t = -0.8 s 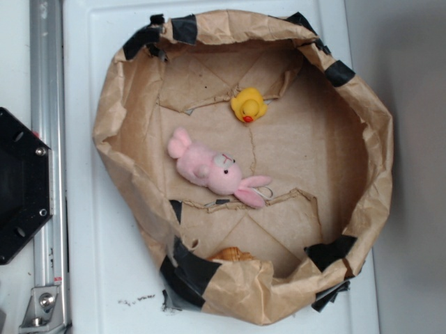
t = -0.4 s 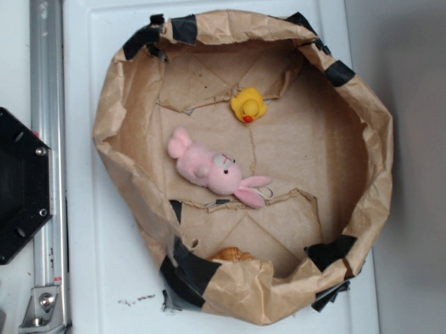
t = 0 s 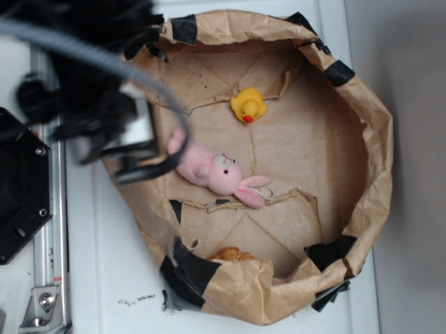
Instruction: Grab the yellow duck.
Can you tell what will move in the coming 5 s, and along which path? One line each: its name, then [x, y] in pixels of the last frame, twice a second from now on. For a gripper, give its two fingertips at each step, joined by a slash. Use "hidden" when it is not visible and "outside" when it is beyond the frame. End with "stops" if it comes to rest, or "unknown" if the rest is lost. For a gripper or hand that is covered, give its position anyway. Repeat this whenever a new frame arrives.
yellow rubber duck: [249, 105] hidden hidden [249, 105] [249, 105] [249, 105] [249, 105] hidden hidden hidden [254, 72]
black robot gripper: [94, 87]/[143, 75] [224, 84]/[273, 83] [213, 117]/[261, 122] [222, 101]/[273, 103] [224, 97]/[275, 99] [225, 104]/[278, 102] [226, 110]/[280, 106] [225, 109]/[278, 104] [220, 92]/[274, 85] [206, 79]/[260, 68] [195, 81]/[247, 67]

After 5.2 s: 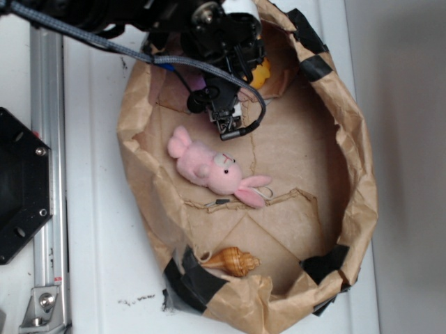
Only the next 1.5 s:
black robot gripper: [197, 81]/[248, 65] [228, 75]/[282, 62] [233, 75]/[286, 62] [237, 81]/[283, 69]

